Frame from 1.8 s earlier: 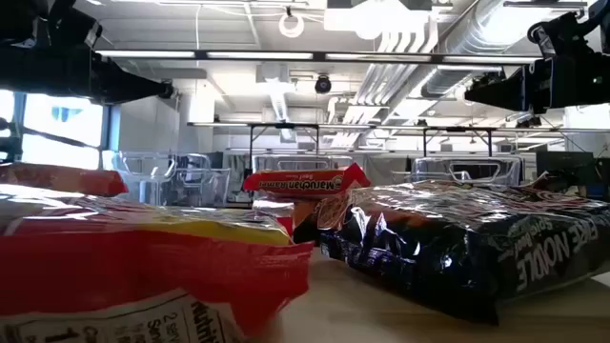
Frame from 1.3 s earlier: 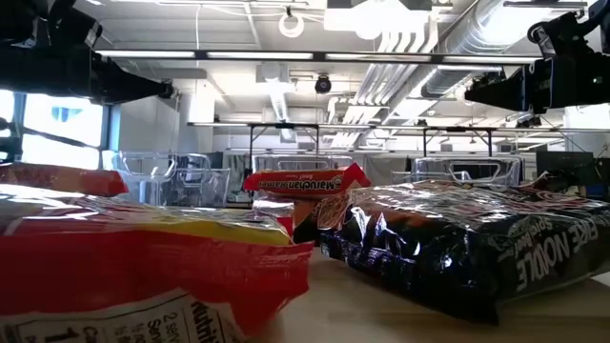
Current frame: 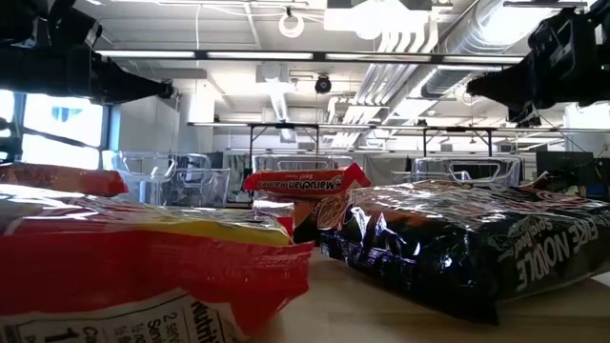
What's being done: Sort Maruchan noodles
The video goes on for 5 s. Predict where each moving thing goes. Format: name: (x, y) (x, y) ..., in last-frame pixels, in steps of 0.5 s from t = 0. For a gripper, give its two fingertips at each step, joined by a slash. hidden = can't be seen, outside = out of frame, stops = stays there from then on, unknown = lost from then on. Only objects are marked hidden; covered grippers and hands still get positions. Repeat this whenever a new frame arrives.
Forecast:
robot's left gripper: (167, 89)/(167, 89) (167, 76)/(167, 76) (166, 63)/(166, 63) (166, 70)/(166, 70) (167, 78)/(167, 78) stops
robot's right gripper: (469, 85)/(469, 85) (481, 22)/(481, 22) (464, 81)/(465, 88) (504, 145)/(534, 162) (509, 159)/(549, 172) (489, 184)/(529, 203) (477, 195)/(505, 214) (475, 189)/(479, 193) (464, 152)/(467, 154) (484, 168)/(511, 176) (459, 188)/(491, 203)

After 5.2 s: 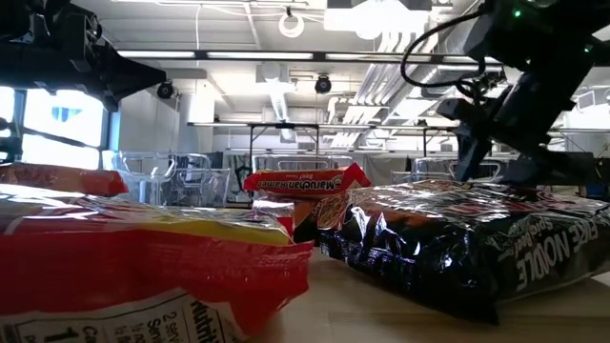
red Maruchan beef ramen packet: (306, 182) (306, 182) (301, 182) (297, 182) (284, 183) (273, 184) (263, 185) (253, 186) (248, 187) stops
black and orange noodle packet: hidden hidden hidden hidden hidden hidden (367, 215) (355, 215) (349, 217) stops
orange ramen packet: (307, 211) (307, 211) (302, 211) (297, 211) (282, 212) (270, 212) (259, 212) (245, 212) (239, 212) stops
robot's right gripper: (450, 191)/(482, 208) (431, 184)/(459, 204) (454, 212)/(486, 223) (438, 210)/(470, 227) (378, 168)/(402, 199) (374, 193)/(400, 223) (377, 204)/(386, 213) (375, 196)/(375, 197) (348, 132)/(348, 132) (382, 169)/(411, 186) (360, 199)/(392, 232)

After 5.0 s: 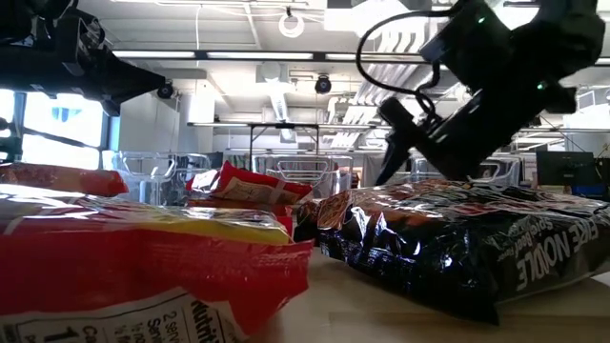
red Maruchan beef ramen packet: (248, 187) (235, 187) (227, 187) stops
black and orange noodle packet: (349, 217) (328, 218) (330, 199) (388, 103) (423, 117) (434, 164) (437, 181) (440, 183) stops
orange ramen packet: (238, 212) (226, 212) (218, 212) stops
robot's left gripper: (166, 82)/(166, 82) (166, 83)/(165, 83) (166, 83)/(165, 83) (165, 86)/(165, 86) (166, 88)/(166, 88) (166, 88)/(166, 88) (166, 89)/(166, 89) (167, 89)/(166, 89) (168, 94)/(168, 94) (175, 106)/(175, 106) (183, 125)/(177, 122)
robot's right gripper: (360, 199)/(392, 232) (319, 205)/(337, 225) (329, 198)/(331, 199) (389, 86)/(389, 87) (417, 112)/(417, 112) (428, 157)/(428, 157) (432, 184)/(429, 180) (433, 173)/(426, 163) (427, 119)/(427, 116) (391, 89)/(391, 89) (388, 83)/(388, 83)

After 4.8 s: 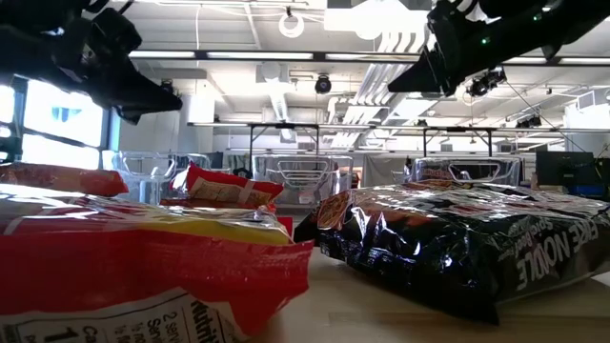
red Maruchan beef ramen packet: (227, 187) (227, 187) (228, 188) (229, 185) (234, 179) (254, 162) (266, 152) (269, 136) (263, 113) (254, 90) (250, 74)
orange ramen packet: (218, 212) (218, 212) (218, 212) (219, 212) (221, 212) (226, 212) (232, 212) (240, 212) stops
robot's left gripper: (181, 107)/(180, 105) (194, 145)/(181, 149) (208, 163)/(192, 176) (217, 176)/(205, 190) (235, 156)/(235, 156) (275, 119)/(275, 119) (291, 100)/(291, 100) (291, 82)/(291, 82) (256, 55)/(254, 47) (238, 66)/(234, 45) (249, 73)/(246, 48)
robot's right gripper: (388, 86)/(388, 86) (388, 82)/(388, 82) (388, 84)/(388, 84) (388, 85)/(389, 85) (389, 87)/(389, 87) (372, 93)/(369, 102) (310, 124)/(304, 126) (282, 143)/(280, 141) (274, 131)/(274, 132) (259, 100)/(261, 103) (252, 79)/(255, 83)

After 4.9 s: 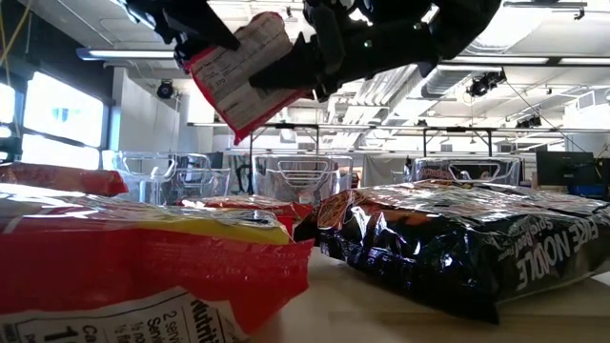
red Maruchan beef ramen packet: (250, 76) (249, 66) (252, 69) (277, 119) (301, 152) (295, 177) (300, 183) stops
robot's left gripper: (242, 72)/(240, 50) (255, 70)/(254, 57) (256, 60)/(254, 55) (281, 122)/(280, 120) (302, 153)/(301, 153) (293, 176)/(292, 176) (297, 177)/(294, 177) (297, 174)/(296, 175) (300, 150)/(300, 151) (314, 125)/(315, 124) (335, 136)/(335, 136)
robot's right gripper: (252, 80)/(255, 84) (253, 80)/(257, 85) (317, 60)/(322, 62) (373, 95)/(373, 95) (373, 102)/(373, 102) (373, 101)/(373, 101) (372, 101)/(372, 101) (372, 101)/(372, 101) (373, 102)/(373, 102) (374, 108)/(374, 108) (381, 109)/(381, 109)

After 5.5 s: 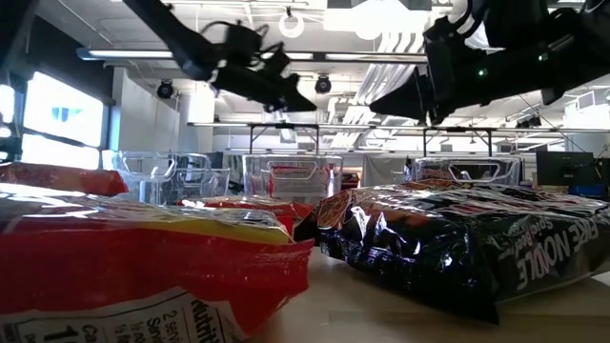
red and yellow noodle packet: (141, 267) (141, 267) (141, 267) (141, 267) (141, 267) (141, 267) (141, 267) (141, 267) (152, 267) stops
robot's left gripper: (315, 107)/(315, 107) (277, 62)/(277, 62) (280, 40)/(280, 40) (254, 46)/(254, 45) (215, 52)/(215, 52) (102, 86)/(101, 85) outside (26, 210)/(26, 210) (78, 163)/(75, 162) outside outside
robot's right gripper: (369, 107)/(369, 107) (361, 109)/(361, 109) (369, 68)/(369, 69) (372, 100)/(372, 100) (369, 77)/(369, 77) (356, 87)/(356, 87) (352, 99)/(352, 99) (352, 102)/(352, 102) stops

